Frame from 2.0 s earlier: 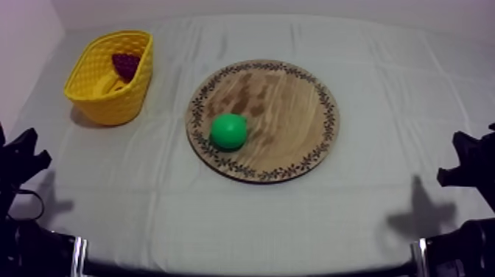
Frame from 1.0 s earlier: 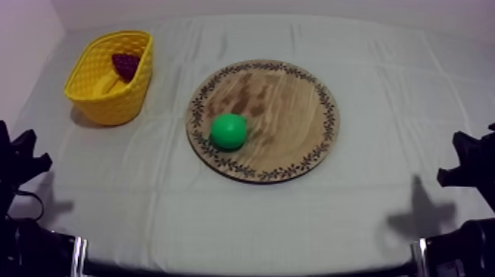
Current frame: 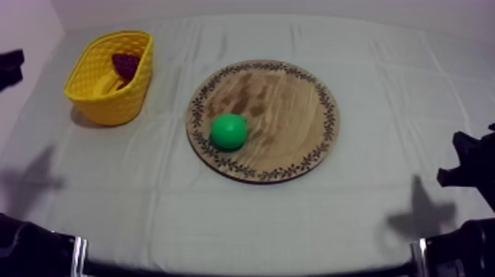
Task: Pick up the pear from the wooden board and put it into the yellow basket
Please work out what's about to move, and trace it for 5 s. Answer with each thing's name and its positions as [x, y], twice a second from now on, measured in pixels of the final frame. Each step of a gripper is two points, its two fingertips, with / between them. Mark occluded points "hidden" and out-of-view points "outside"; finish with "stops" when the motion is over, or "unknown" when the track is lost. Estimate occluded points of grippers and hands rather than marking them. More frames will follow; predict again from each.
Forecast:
robot's left gripper: [22, 61]/[22, 61] outside outside [168, 16]/[169, 16] [206, 54]/[206, 54] [213, 86]/[213, 87] [195, 85]/[220, 97] [174, 87]/[225, 111] [183, 104]/[230, 128] [199, 106]/[244, 129] [202, 116]/[245, 138]

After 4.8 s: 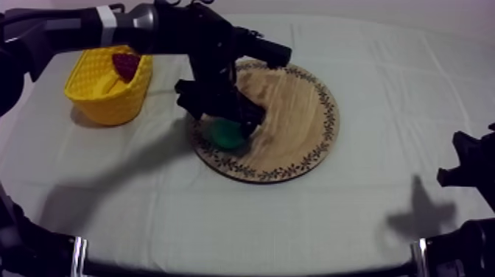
green pear: [229, 132] [229, 132] [229, 131] [220, 120] [162, 90] [104, 56] [104, 58] [104, 60] [105, 63] [111, 74] [118, 85]
robot's left gripper: [200, 113]/[243, 136] [207, 119]/[249, 141] [215, 122]/[244, 139] [207, 107]/[237, 124] [153, 85]/[186, 101] [96, 56]/[129, 65] [91, 55]/[123, 58] [98, 64]/[128, 66] [91, 65]/[126, 66] [76, 55]/[120, 51] [57, 23]/[69, 21]

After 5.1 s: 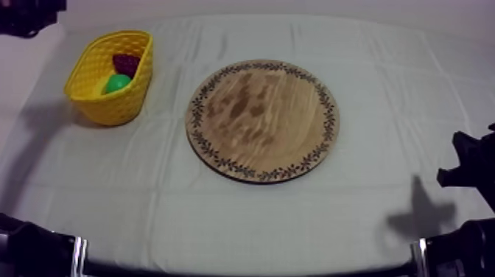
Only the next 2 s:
robot's left gripper: [51, 21]/[57, 20] [15, 50]/[15, 50] [23, 115]/[23, 115] [40, 136]/[40, 136] [42, 135]/[42, 135]

